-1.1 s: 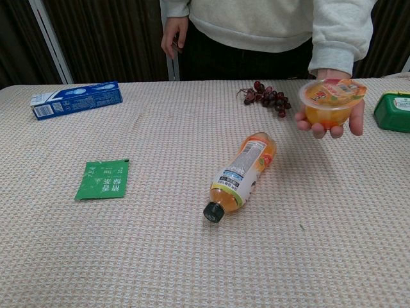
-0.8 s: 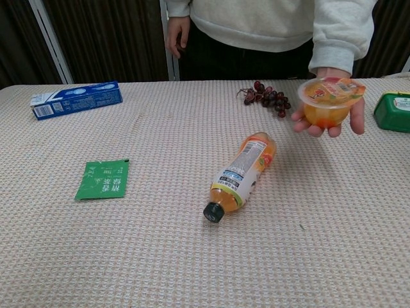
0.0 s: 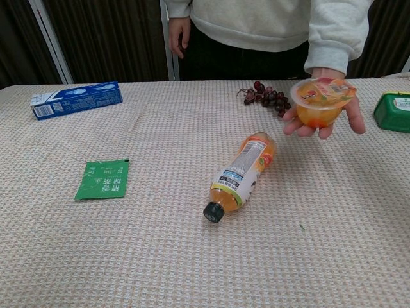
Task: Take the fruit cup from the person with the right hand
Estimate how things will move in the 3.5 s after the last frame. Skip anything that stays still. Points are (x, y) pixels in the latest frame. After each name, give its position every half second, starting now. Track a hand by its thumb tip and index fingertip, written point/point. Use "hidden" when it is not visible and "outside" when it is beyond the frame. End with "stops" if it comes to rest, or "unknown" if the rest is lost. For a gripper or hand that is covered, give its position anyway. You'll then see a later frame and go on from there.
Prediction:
orange fruit cup: (321, 101) (319, 101) (316, 99) (318, 88) (339, 70) (409, 98) (407, 165) (400, 182)
grey and black robot hand: outside (348, 123)/(315, 69) (318, 121)/(291, 73) (314, 108)/(295, 69) (314, 89)/(297, 45) outside (409, 180)/(395, 141) outside
human hand on the right: (361, 132)/(324, 137) (359, 133)/(320, 139) (356, 133)/(316, 136) (354, 136)/(314, 146) (353, 135)/(305, 145) stops

